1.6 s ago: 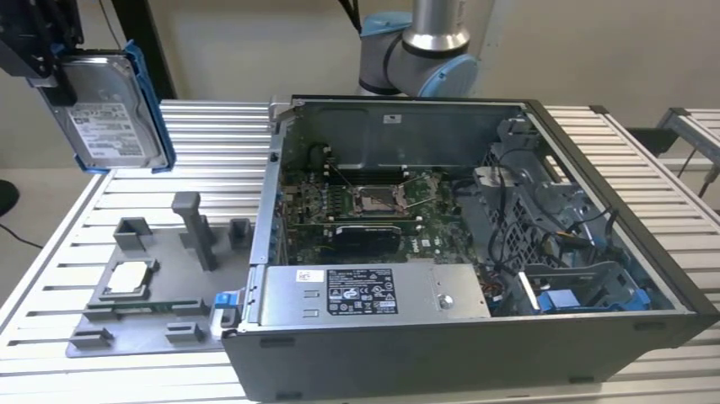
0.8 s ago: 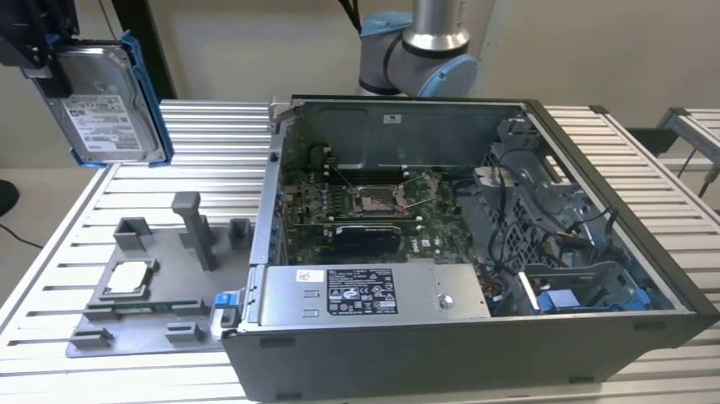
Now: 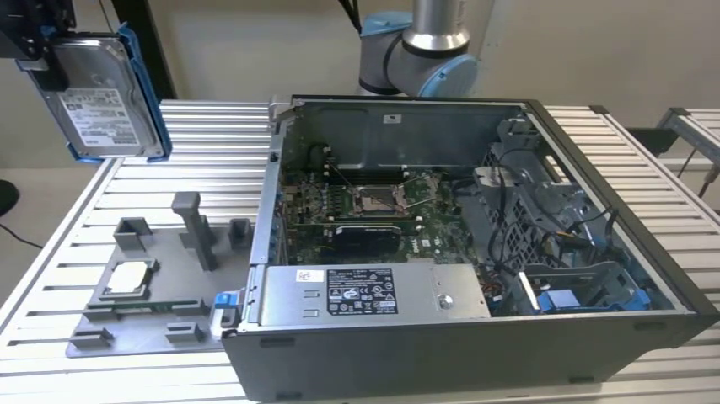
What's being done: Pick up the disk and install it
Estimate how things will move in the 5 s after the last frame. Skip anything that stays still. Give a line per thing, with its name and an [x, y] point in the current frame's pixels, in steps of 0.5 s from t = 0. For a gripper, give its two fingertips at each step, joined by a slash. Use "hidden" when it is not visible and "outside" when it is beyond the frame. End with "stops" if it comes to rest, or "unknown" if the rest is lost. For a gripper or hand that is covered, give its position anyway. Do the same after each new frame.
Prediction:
hard disk in blue caddy: [98, 99] [95, 93] [92, 86] [89, 80] [86, 74] [82, 67] [81, 65] [82, 65] [85, 65] [94, 65] [106, 66]
gripper: [61, 82]/[61, 82] [59, 78]/[59, 78] [55, 70]/[55, 70] [51, 63]/[51, 63] [46, 52]/[46, 52] [41, 43]/[41, 43] [41, 43]/[41, 43] [41, 43]/[41, 43] [44, 43]/[44, 43] [51, 43]/[51, 43] [62, 43]/[62, 43]

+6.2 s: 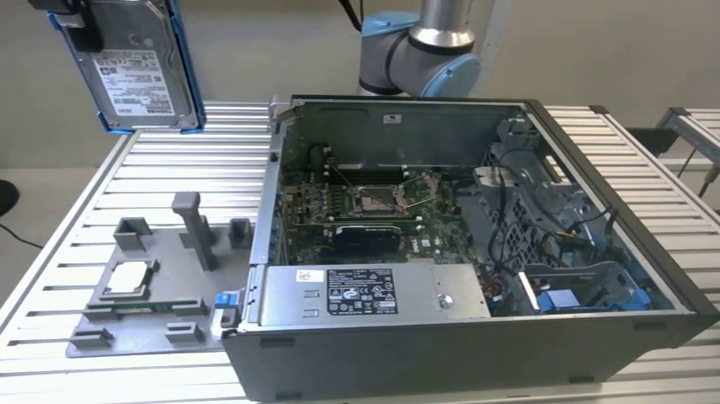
hard disk in blue caddy: [133, 66] [149, 66] [165, 66] [181, 66] [197, 66] [214, 66] [231, 66] [248, 66] [264, 66] [281, 66] [298, 66]
gripper: [96, 44]/[96, 44] [113, 44]/[113, 44] [131, 44]/[131, 44] [148, 45]/[148, 45] [166, 45]/[166, 45] [183, 46]/[183, 46] [200, 46]/[200, 46] [217, 46]/[217, 46] [235, 47]/[235, 47] [252, 47]/[252, 47] [270, 47]/[270, 47]

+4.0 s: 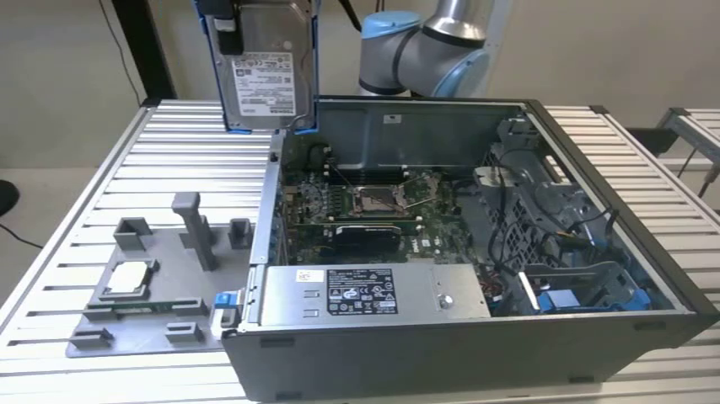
hard disk in blue caddy: [264, 66] [281, 66] [298, 66] [314, 66] [330, 66] [346, 66] [360, 66] [372, 66] [388, 66] [403, 67] [417, 67]
gripper: [235, 47]/[235, 47] [252, 47]/[252, 47] [270, 47]/[270, 47] [287, 48]/[287, 48] [303, 48]/[303, 48] [318, 49]/[318, 49] [333, 49]/[333, 49] [347, 49]/[347, 49] [360, 49]/[360, 49] [375, 50]/[375, 50] [390, 50]/[390, 50]

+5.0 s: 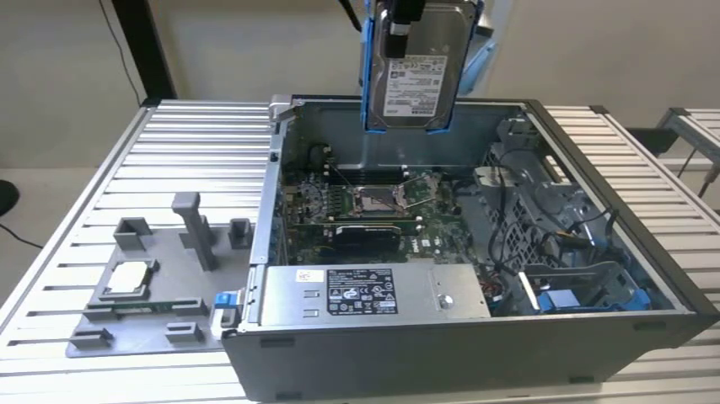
hard disk in blue caddy: [417, 67] [433, 68] [449, 68] [464, 68] [480, 68] [491, 69] [501, 70] [503, 70] stops
gripper: [390, 50]/[390, 50] [406, 50]/[406, 50] [424, 51]/[424, 51] [439, 51]/[439, 51] [454, 52]/[454, 52] [468, 52]/[468, 52] [476, 52]/[476, 52] stops

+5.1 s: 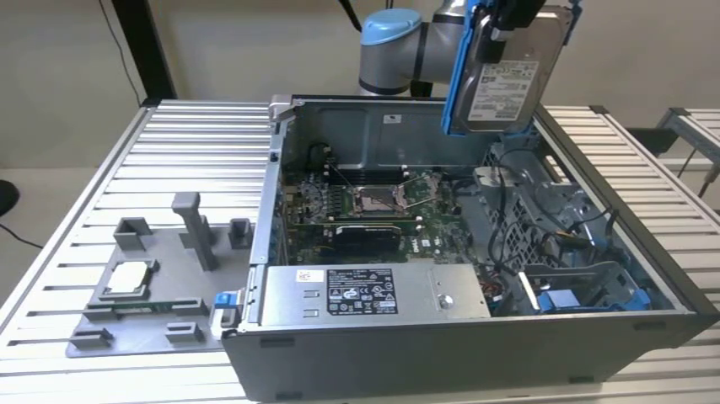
hard disk in blue caddy: [507, 73] [509, 74] [510, 76] [512, 74] [513, 70] [517, 66] [521, 67] [528, 73] [534, 80] [541, 87] [548, 94]
gripper: [481, 55]/[481, 55] [483, 57]/[483, 57] [484, 59]/[484, 59] [485, 58]/[485, 58] [487, 51]/[487, 51] [490, 44]/[490, 44] [494, 48]/[494, 48] [500, 54]/[500, 54] [505, 60]/[505, 60] [511, 67]/[511, 67] [518, 75]/[518, 75]

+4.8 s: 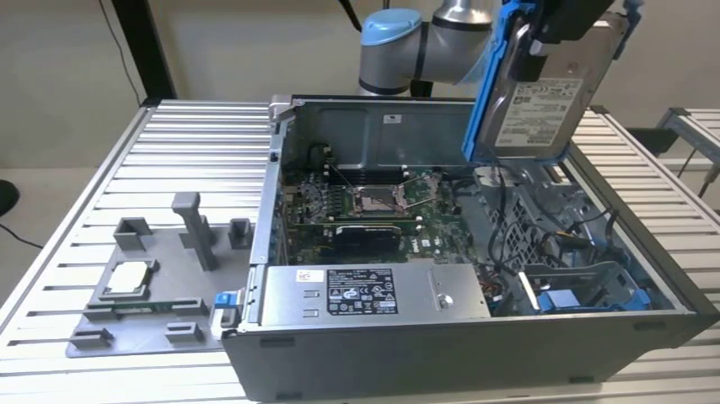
hard disk in blue caddy: [544, 91] [553, 100] [561, 109] [569, 119] [577, 129] [588, 136] [601, 141] [614, 147] [627, 155] [639, 165] [647, 172]
gripper: [515, 72]/[515, 72] [522, 79]/[522, 79] [529, 87]/[529, 87] [536, 96]/[536, 96] [545, 106]/[545, 106] [552, 112]/[552, 112] [564, 117]/[564, 117] [581, 122]/[581, 122] [596, 130]/[596, 130] [608, 141]/[608, 141] [617, 148]/[617, 148]

